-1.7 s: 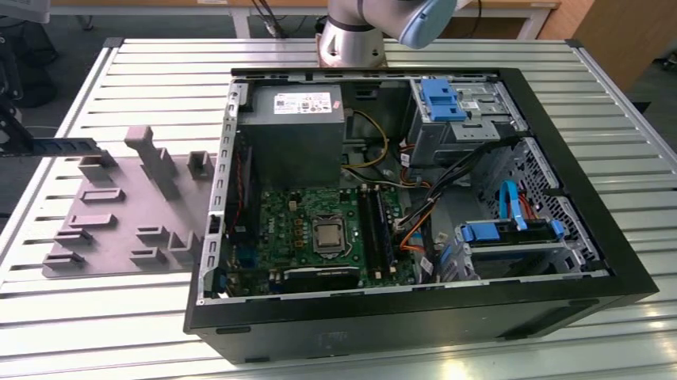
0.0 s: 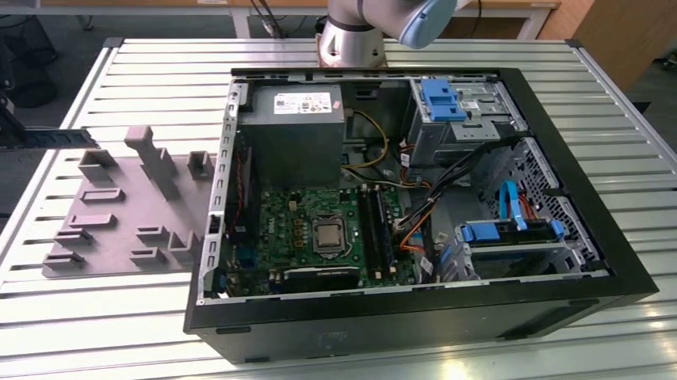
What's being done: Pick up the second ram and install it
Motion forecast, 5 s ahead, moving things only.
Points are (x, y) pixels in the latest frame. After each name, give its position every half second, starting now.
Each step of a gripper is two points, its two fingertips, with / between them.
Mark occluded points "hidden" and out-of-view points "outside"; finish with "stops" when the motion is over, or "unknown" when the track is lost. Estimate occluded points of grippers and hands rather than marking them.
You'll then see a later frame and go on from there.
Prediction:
RAM stick: (13, 139) (11, 137) (10, 136) (9, 134) (7, 132) (11, 132) (16, 132) (20, 132) (24, 132) (30, 132) (38, 131)
gripper: (20, 143)/(18, 146) (18, 142)/(16, 144) (15, 139)/(13, 142) (13, 137)/(11, 140) (13, 137)/(11, 139) (16, 136)/(14, 139) (21, 136)/(19, 139) (26, 136)/(24, 139) (29, 136)/(27, 139) stops

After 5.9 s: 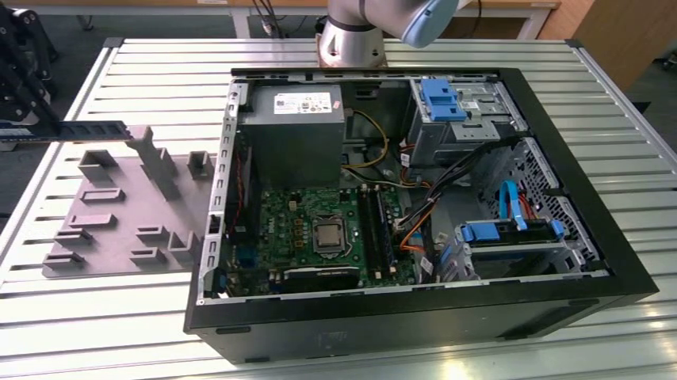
RAM stick: (52, 131) (54, 131) (56, 131) (58, 131) (61, 131) (63, 131) (67, 131) (68, 131) stops
gripper: (55, 135)/(53, 138) (56, 135)/(54, 138) (57, 135)/(56, 138) (62, 135)/(60, 138) (64, 135)/(62, 138) (65, 135)/(64, 138) (69, 135)/(68, 138) (71, 135)/(69, 138) (72, 135)/(70, 138) (72, 135)/(71, 138) (78, 135)/(77, 137)

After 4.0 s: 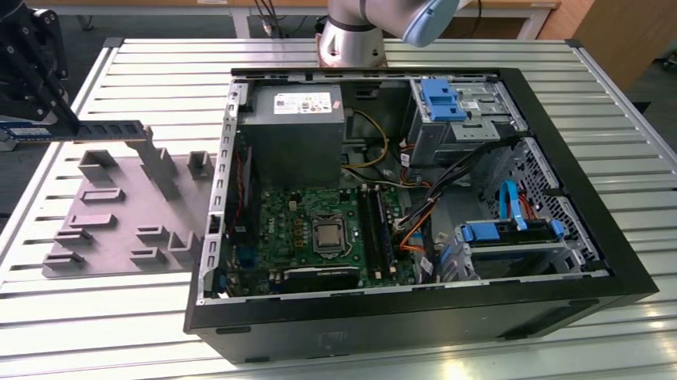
RAM stick: (70, 131) (70, 131) (74, 131) (80, 131) (82, 131) (85, 131) (89, 130) (94, 130) (97, 130) (100, 130) (104, 130)
gripper: (72, 135)/(70, 138) (72, 135)/(71, 138) (78, 135)/(77, 137) (80, 135)/(79, 137) (81, 135)/(80, 137) (85, 134)/(83, 137) (89, 134)/(87, 137) (93, 134)/(91, 137) (96, 134)/(95, 137) (99, 134)/(98, 137) (102, 134)/(100, 137)

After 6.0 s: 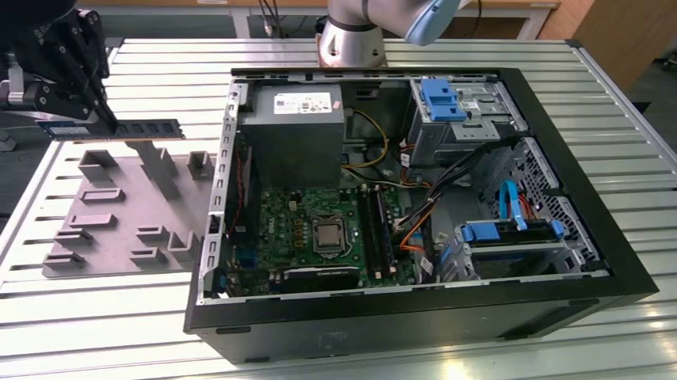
RAM stick: (111, 130) (113, 130) (115, 130) (116, 130) (117, 130) (120, 130) (127, 130) (135, 129) (141, 129) (146, 129) (151, 129)
gripper: (110, 134)/(109, 136) (112, 134)/(111, 136) (113, 134)/(112, 136) (114, 134)/(113, 136) (115, 134)/(114, 136) (118, 133)/(117, 136) (127, 133)/(126, 136) (134, 133)/(133, 136) (139, 133)/(138, 136) (144, 133)/(143, 135) (149, 132)/(148, 135)

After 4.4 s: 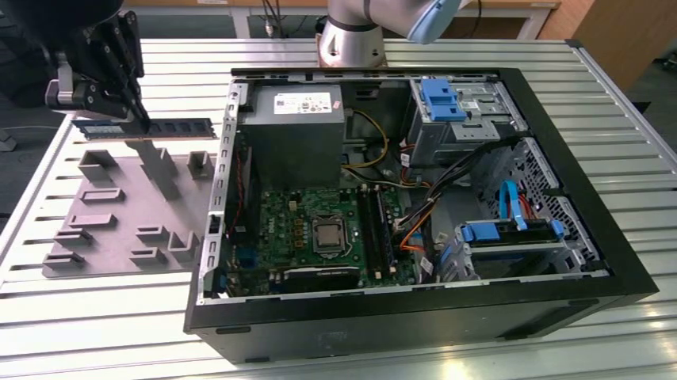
RAM stick: (145, 129) (150, 129) (154, 129) (159, 129) (164, 129) (169, 128) (175, 128) (182, 128) (187, 128) (191, 128) (193, 128)
gripper: (143, 133)/(142, 135) (148, 133)/(148, 135) (152, 132)/(151, 135) (156, 132)/(155, 135) (161, 132)/(161, 135) (167, 132)/(166, 135) (174, 132)/(173, 134) (179, 132)/(179, 134) (184, 131)/(184, 134) stops

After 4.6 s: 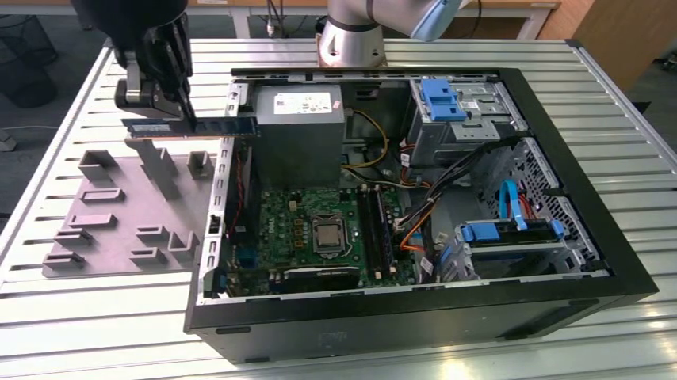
RAM stick: (191, 128) (194, 128) (196, 128) (198, 128) (199, 128) (200, 128) (203, 128) (205, 127) (208, 127) stops
gripper: (188, 131)/(187, 134) (190, 131)/(189, 134) (192, 131)/(192, 134) (194, 131)/(193, 134) (195, 131)/(194, 134) (197, 131)/(197, 134) (201, 131)/(200, 134) (204, 131)/(203, 133) stops

